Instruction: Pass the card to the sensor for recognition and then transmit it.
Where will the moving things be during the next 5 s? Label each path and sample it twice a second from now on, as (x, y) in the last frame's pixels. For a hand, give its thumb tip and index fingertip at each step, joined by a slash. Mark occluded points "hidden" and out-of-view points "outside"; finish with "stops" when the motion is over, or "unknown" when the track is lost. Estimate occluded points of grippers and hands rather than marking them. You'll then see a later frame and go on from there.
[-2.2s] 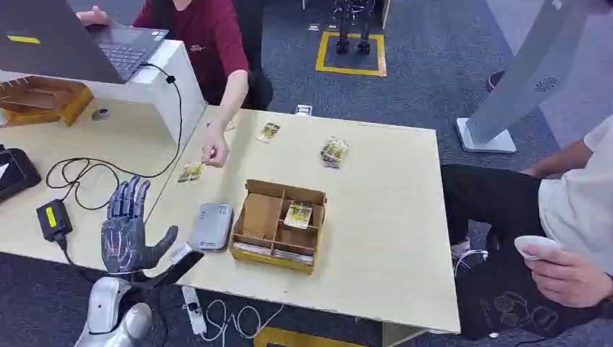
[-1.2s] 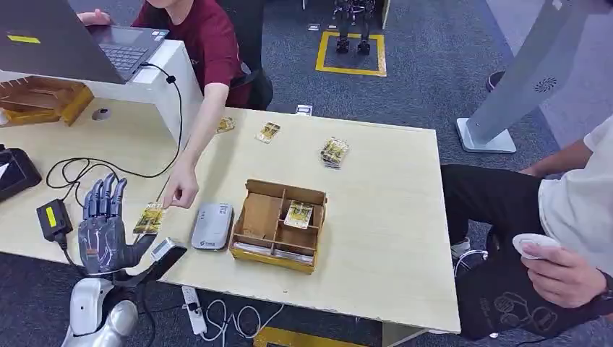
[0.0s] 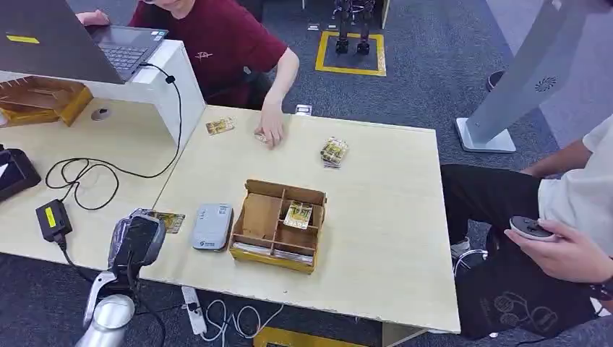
yellow printed card: (167, 221) (176, 215) (185, 209) (192, 208) (197, 213) (199, 216) hidden (199, 218) (184, 197) (168, 177) (155, 161)
yellow printed card: (266, 132) (259, 170) (252, 207) (249, 237) (252, 250) stops
white handheld controller: (534, 231) (511, 225) (487, 218) (476, 214) (474, 219) (463, 230) (467, 229) (496, 196) (485, 195) (473, 194) (465, 193)
five-fingered robot hand: (158, 222)/(148, 213) (168, 216)/(160, 207) (179, 211)/(171, 202) (187, 210)/(180, 201) (192, 215)/(184, 206) (194, 218)/(186, 209) (194, 220)/(186, 209) (193, 215)/(183, 204) (176, 198)/(165, 186) (158, 181)/(147, 168) (145, 167)/(133, 155)
right card-handling hand of person in red: (256, 132)/(269, 146) (252, 168)/(265, 179) (248, 204)/(261, 213) (247, 234)/(266, 237) (246, 197)/(262, 188) (241, 118)/(242, 111) (236, 115)/(240, 121) (225, 115)/(228, 127) (208, 122)/(204, 127) (191, 129)/(179, 127) (175, 142)/(163, 141)
operator's hand with wristwatch: (539, 222)/(506, 232) (515, 215)/(485, 227) (491, 207)/(464, 222) (479, 201)/(454, 219) (476, 205)/(453, 223) (462, 216)/(444, 234) (467, 215)/(447, 232) (503, 186)/(472, 197) (487, 184)/(461, 196) (471, 181)/(451, 194) (459, 179)/(443, 192)

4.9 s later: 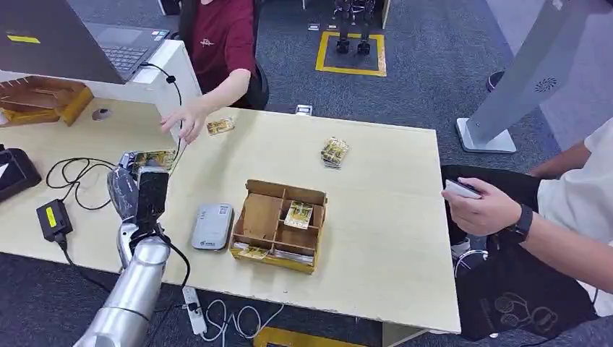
yellow printed card: (156, 160) (155, 159) (181, 142) (221, 126) (223, 126) (219, 123) (217, 121) (218, 114) (228, 127) (228, 125) (236, 125)
white handheld controller: (465, 193) (475, 191) (523, 190) (573, 196) (570, 202) (560, 202) (534, 195) (523, 194) (518, 197) (511, 197) (506, 200)
five-fingered robot hand: (145, 167)/(133, 154) (154, 167)/(135, 151) (174, 170)/(137, 141) (189, 201)/(150, 153) (206, 253)/(189, 196) (225, 285)/(223, 238) (238, 283)/(242, 239) (247, 274)/(250, 230) (253, 270)/(252, 226) (255, 273)/(255, 228) (259, 276)/(259, 231)
right card-handling hand of person in red: (178, 134)/(160, 127) (171, 154)/(171, 164) (194, 137)/(194, 143) (227, 115)/(229, 121) (229, 116)/(232, 124) (224, 112)/(228, 125) (214, 103)/(219, 122) (218, 106)/(220, 116) (219, 118)/(233, 128) (226, 115)/(233, 125) (236, 113)/(239, 128)
operator's hand with wristwatch: (459, 179)/(443, 193) (473, 178)/(452, 190) (530, 183)/(498, 186) (575, 193)/(549, 195) (555, 193)/(550, 211) (543, 192)/(542, 210) (521, 188)/(521, 204) (510, 188)/(509, 204) (505, 190)/(505, 206) (497, 191)/(498, 206) (492, 194)/(493, 210)

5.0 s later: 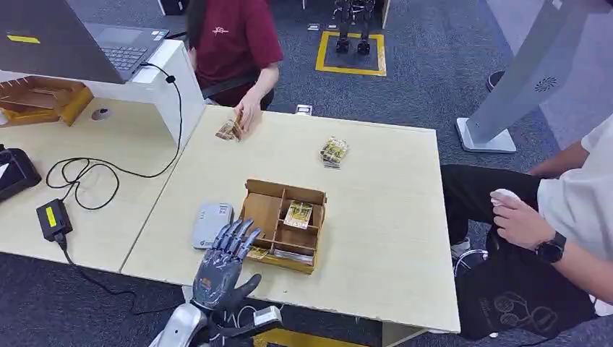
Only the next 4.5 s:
yellow printed card: (236, 125) (232, 117) (228, 109) (224, 101) (234, 129) stops
yellow printed card: (252, 252) (252, 252) (252, 252) (252, 252) (251, 250) (250, 248) (248, 247) (202, 187) (131, 153) (117, 151)
white handheld controller: (506, 200) (504, 202) (503, 204) (502, 205) (504, 205) (508, 203) (599, 159) (588, 184) (512, 220) (509, 228)
five-fingered robot hand: (259, 276)/(259, 231) (257, 273)/(256, 228) (255, 270)/(254, 226) (254, 267)/(251, 223) (244, 255)/(246, 243) (240, 251)/(240, 241) (239, 250)/(238, 240) (199, 192)/(204, 185) (130, 158)/(134, 151) (103, 155)/(104, 147)
right card-handling hand of person in red: (236, 113)/(239, 128) (231, 105)/(235, 118) (226, 98)/(230, 107) (221, 90)/(225, 96) (228, 119)/(233, 127) (226, 123)/(232, 132) (231, 124)/(236, 129) (230, 119)/(232, 127) (212, 116)/(207, 117) (162, 144)/(145, 125)
operator's hand with wristwatch: (492, 194)/(493, 210) (491, 197)/(492, 212) (490, 200)/(491, 214) (488, 203)/(489, 216) (491, 203)/(491, 216) (493, 200)/(494, 213) (591, 157)/(579, 172) (580, 182)/(566, 196) (503, 225)/(497, 235) (499, 233)/(495, 243)

